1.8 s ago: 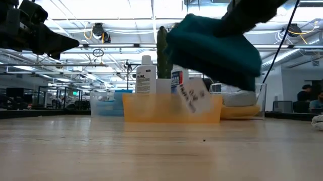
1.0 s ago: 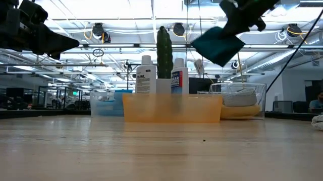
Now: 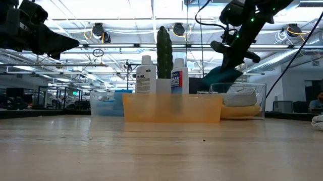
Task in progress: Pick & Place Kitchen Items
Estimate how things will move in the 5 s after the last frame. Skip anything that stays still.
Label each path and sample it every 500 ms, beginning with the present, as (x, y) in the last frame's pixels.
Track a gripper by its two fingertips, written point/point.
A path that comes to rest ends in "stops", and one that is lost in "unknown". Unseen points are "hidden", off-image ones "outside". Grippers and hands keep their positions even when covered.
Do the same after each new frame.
teal folded cloth: (221, 80) (220, 88) (220, 95) (220, 97) (220, 97) hidden hidden hidden hidden hidden hidden
robot's right gripper: (226, 71)/(226, 71) (224, 80)/(224, 80) (225, 92)/(225, 92) (228, 94)/(230, 94) (224, 80)/(231, 80) (226, 94)/(226, 94) (223, 100)/(223, 100) (221, 83)/(221, 83) (230, 103)/(230, 103) (221, 75)/(221, 75) (224, 8)/(224, 8)

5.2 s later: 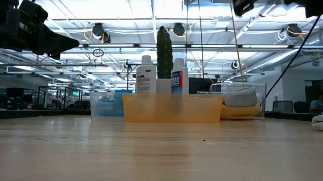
grey folded towel: (319, 122) (319, 122) (319, 122) (315, 124) (305, 126) (293, 128) (283, 130) (283, 130) (283, 129) (284, 126) (285, 123)
robot's right gripper: outside outside outside outside (276, 102)/(275, 102) (236, 80)/(236, 80) (215, 2)/(211, 10) (253, 65)/(244, 80) (264, 108)/(256, 118) (280, 107)/(270, 117) (284, 107)/(283, 107)

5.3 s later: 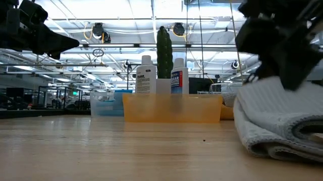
grey folded towel: (285, 121) (246, 59) (227, 33) (228, 39) (234, 46) (237, 55) (227, 71) (221, 77) (218, 81) (226, 83) (228, 85)
robot's right gripper: (277, 83)/(276, 83) (252, 8)/(252, 8) (235, 5)/(235, 5) (233, 15)/(233, 15) (217, 19)/(217, 19) (237, 38)/(237, 38) (227, 52)/(227, 52) (219, 56)/(219, 56) (222, 64)/(222, 64) (234, 74)/(234, 74) (237, 79)/(237, 79)

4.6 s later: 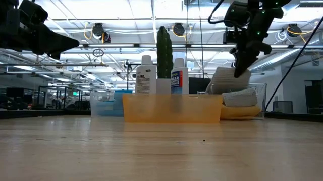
grey folded towel: (227, 83) (228, 86) (229, 88) (230, 89) (231, 90) stops
robot's right gripper: (235, 74)/(235, 74) (238, 84)/(238, 84) (233, 80)/(232, 80) (219, 52)/(221, 54) (238, 92)/(238, 92) (234, 87)/(234, 87) (220, 58)/(220, 58) (228, 107)/(228, 107) (224, 78)/(224, 78) (237, 42)/(237, 42) (234, 62)/(234, 62)

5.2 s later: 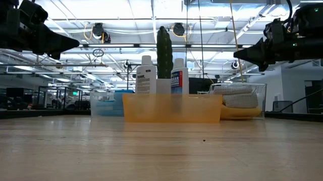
robot's right gripper: (237, 62)/(237, 62) (243, 55)/(243, 55) (243, 61)/(243, 61) stops

